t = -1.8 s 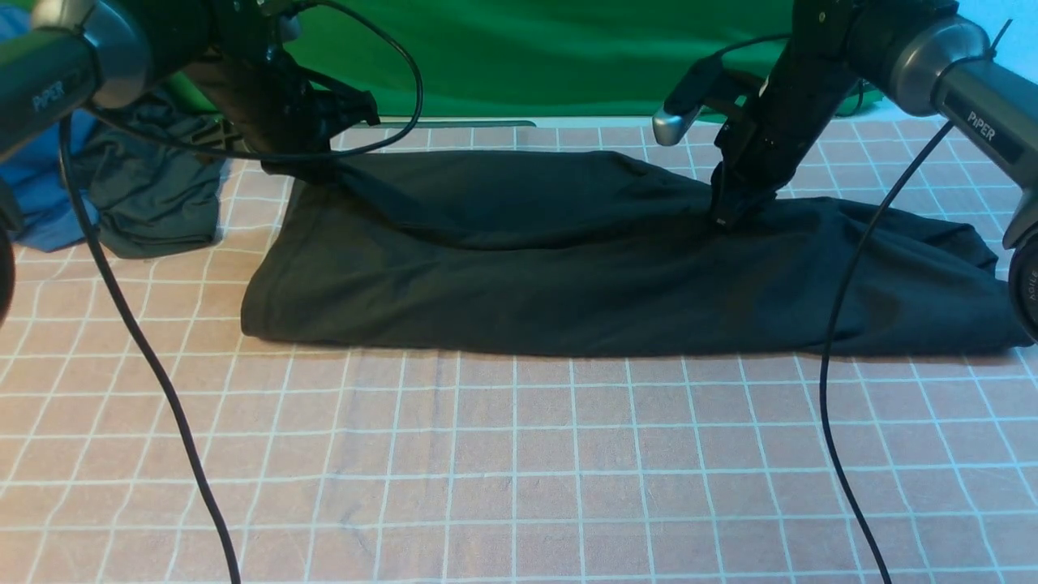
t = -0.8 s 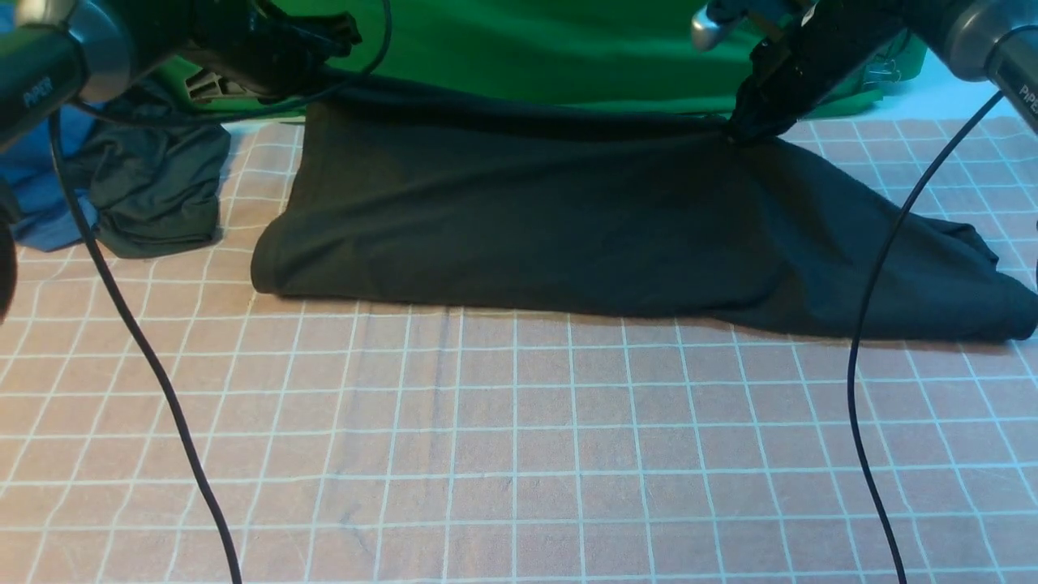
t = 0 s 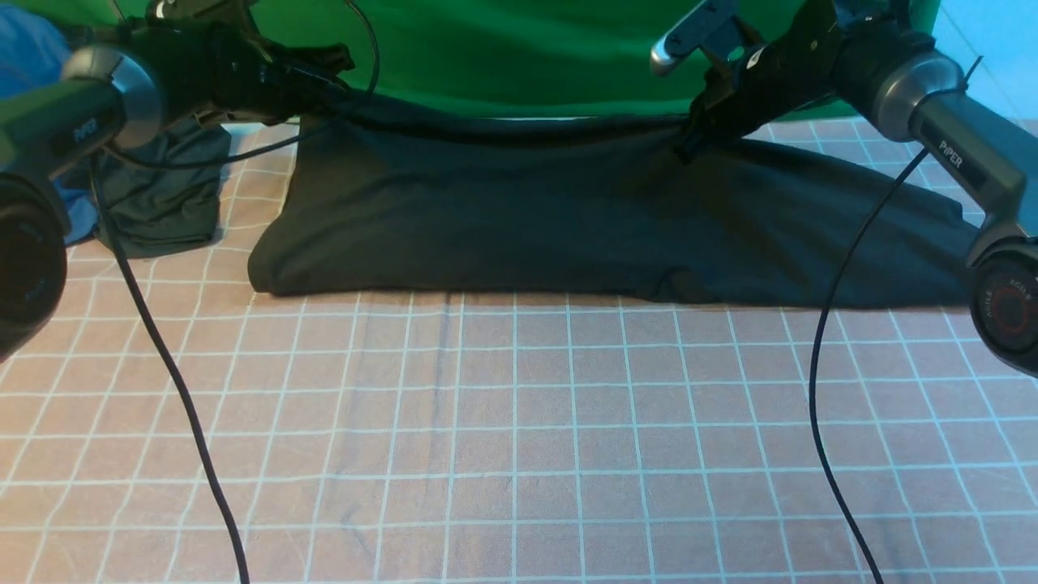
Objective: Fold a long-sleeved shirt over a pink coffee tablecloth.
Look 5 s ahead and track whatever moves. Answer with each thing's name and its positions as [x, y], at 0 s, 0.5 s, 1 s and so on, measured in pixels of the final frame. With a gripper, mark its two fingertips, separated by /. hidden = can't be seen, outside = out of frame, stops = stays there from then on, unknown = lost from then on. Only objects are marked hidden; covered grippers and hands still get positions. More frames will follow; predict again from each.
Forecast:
dark long-sleeved shirt: [603, 213] [610, 224] [610, 224] [610, 224] [610, 224] [603, 224] [594, 227] [594, 227] [564, 350] [535, 472] [539, 482]
robot's left gripper: [307, 94]/[311, 93] [266, 76]/[312, 62] [224, 155]/[226, 155] [245, 230]/[270, 226] [262, 293]/[323, 278] [250, 248]/[255, 248] [227, 242]/[233, 241] [227, 241]/[233, 240] [189, 248]/[196, 247] [52, 484]/[61, 481] [16, 540]/[57, 527]
robot's right gripper: [687, 128]/[691, 124] [676, 137]/[710, 117] [801, 31]/[806, 29] [965, 137]/[969, 136] [962, 142]/[967, 140] outside [966, 247]/[1036, 259] [908, 276]/[943, 283] [992, 298]/[1000, 298] outside outside

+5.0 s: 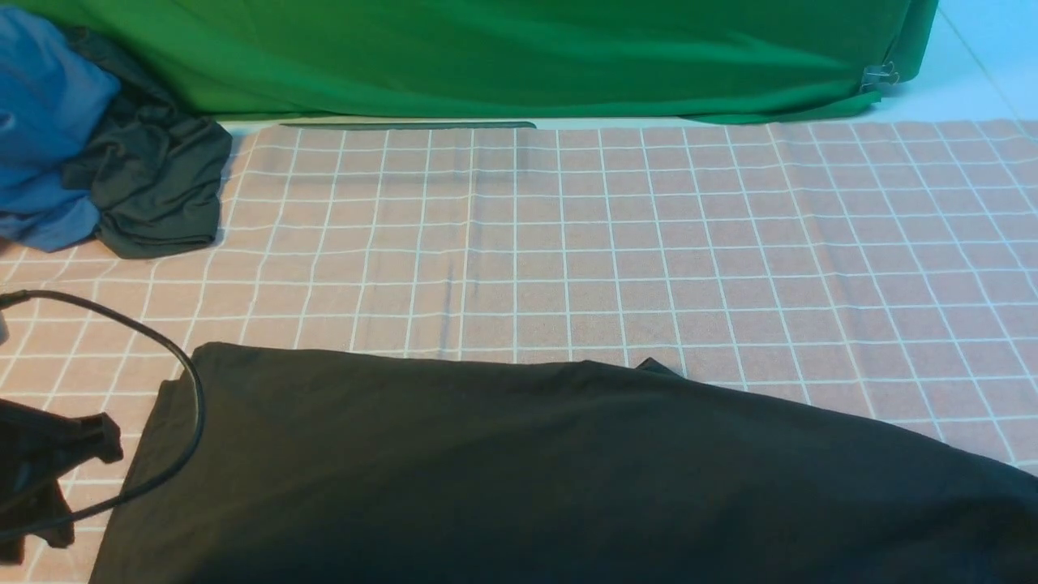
dark long-sleeved shirt: [539, 482] [539, 482] [539, 482] [539, 482] [537, 481] [530, 480] [532, 480] [532, 480] [547, 478] [584, 472] [558, 465]
robot's left gripper: [16, 540]/[57, 527] [35, 370]/[112, 335] [154, 397]/[215, 372] [165, 411]/[220, 393] [178, 416]/[182, 415] [132, 401]/[136, 400] [84, 375]/[140, 364] [147, 361]/[155, 358] [116, 343]/[118, 342] [131, 339]/[133, 338] [152, 329]/[154, 328]
robot's right gripper: outside outside outside outside outside outside outside [983, 509]/outside [960, 533]/[1015, 533] [1024, 456]/outside [1032, 307]/outside

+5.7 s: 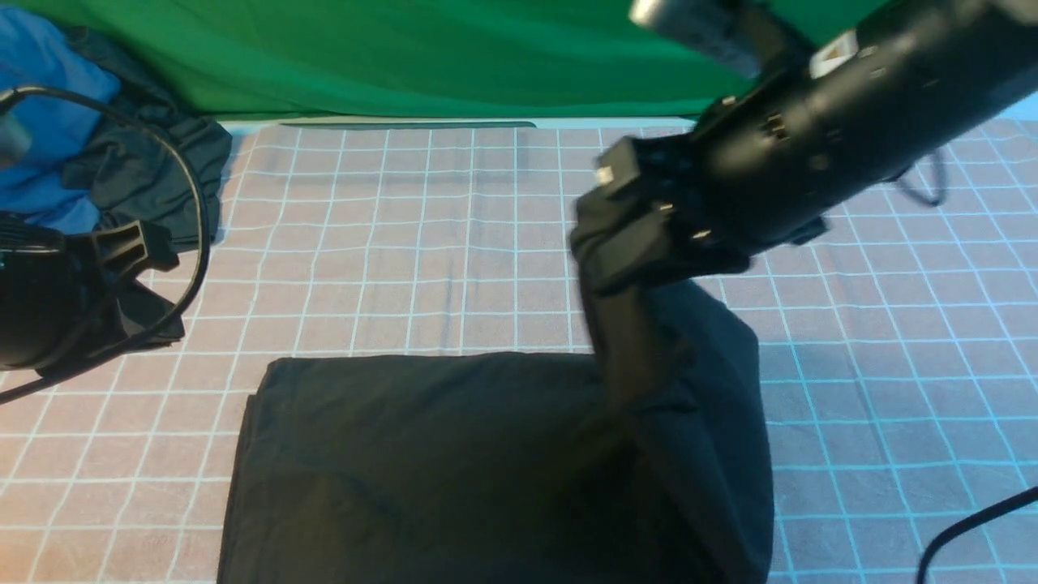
dark long-sleeved shirt: [522, 454] [496, 465] [470, 475] stops
robot's left gripper: [163, 322]/[165, 321] [176, 319]/[178, 318] [178, 318]/[180, 318] [178, 320]/[180, 319] [177, 323]/[180, 322] [175, 324]/[177, 323] [174, 348]/[176, 347] [161, 369]/[163, 368] [201, 471]/[203, 470] [201, 487]/[265, 452] [243, 509]/[282, 489]
robot's right gripper: [603, 268]/[621, 272] [391, 397]/[410, 399] [311, 420]/[348, 426] [356, 399]/[396, 395] [507, 475]/[511, 473] outside [434, 486]/[438, 482] outside [518, 364]/[521, 359] [700, 231]/[704, 228] [687, 263]/[691, 260]

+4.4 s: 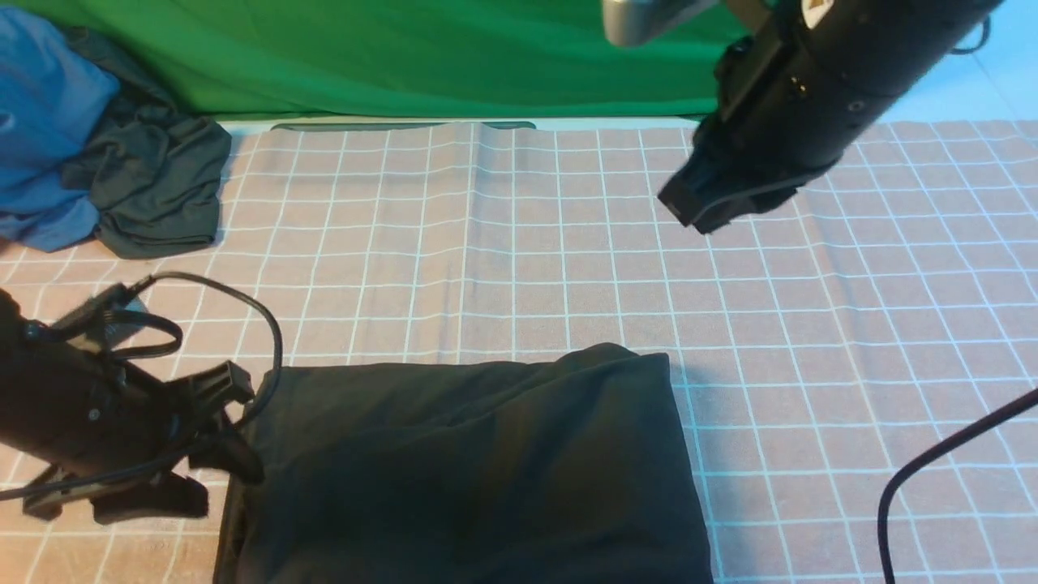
dark long-sleeved shirt: [467, 479] [467, 479] [463, 475] [455, 469] stops
robot's left gripper: [208, 502]/[254, 475] [232, 508]/[289, 480] [250, 471]/[257, 468] [230, 444]/[248, 438] [314, 395]/[322, 392] [387, 561]/[388, 561] [372, 527]/[374, 527] outside [264, 441]/[266, 440] [198, 397]/[212, 391] [218, 400]/[283, 382]
robot's right gripper: [694, 215]/[698, 212] [691, 268]/[695, 265] [682, 256]/[686, 253] [681, 255]/[685, 253] [677, 250]/[681, 247] [672, 243]/[676, 240] [691, 274]/[695, 271] [681, 304]/[685, 301] [676, 299]/[680, 296] [669, 289]/[674, 285] [666, 282]/[670, 279]

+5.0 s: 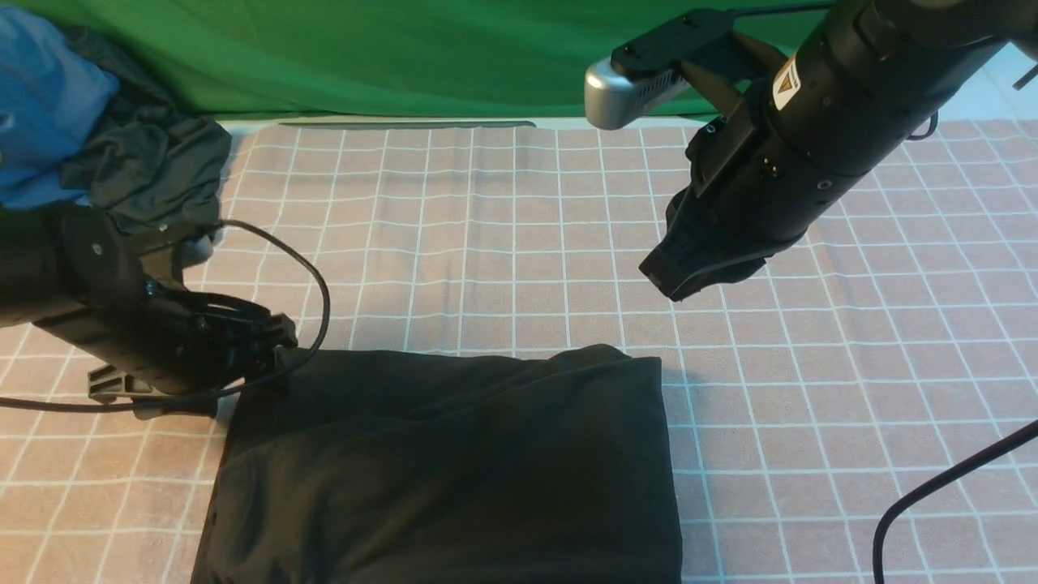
dark long-sleeved shirt: [448, 469] [448, 469] [445, 468] [441, 466] [439, 466] [449, 450] [477, 410] [505, 370] [513, 366] stops
robot's left gripper: [218, 400]/[283, 382] [246, 397]/[259, 395] [244, 370]/[247, 369] [243, 359]/[247, 359] [243, 358]/[247, 358] [254, 344]/[258, 344] [309, 263]/[312, 262] [327, 243]/[331, 242] [284, 247]/[322, 231] [112, 69]/[114, 68] outside
robot's right gripper: [666, 282]/[670, 279] [655, 265]/[660, 262] [676, 265]/[681, 260] [660, 369]/[705, 346] [612, 396]/[668, 376] [631, 375]/[644, 370] [659, 298]/[671, 294] [674, 271]/[688, 266] [726, 182]/[743, 175] outside outside

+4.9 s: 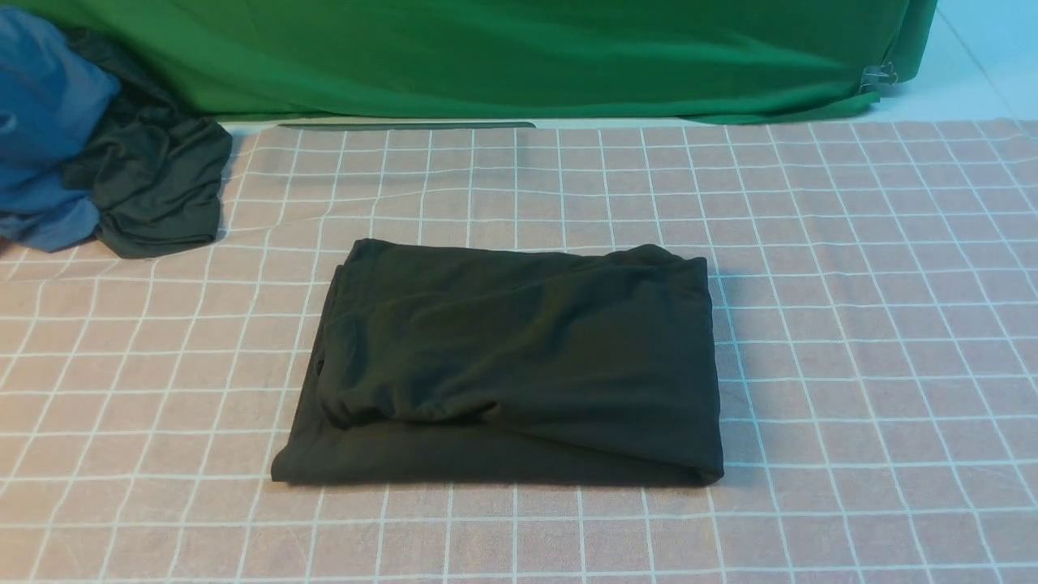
robot's left gripper: outside outside outside outside [53, 503]/[56, 503] [72, 504]/[74, 503] stops

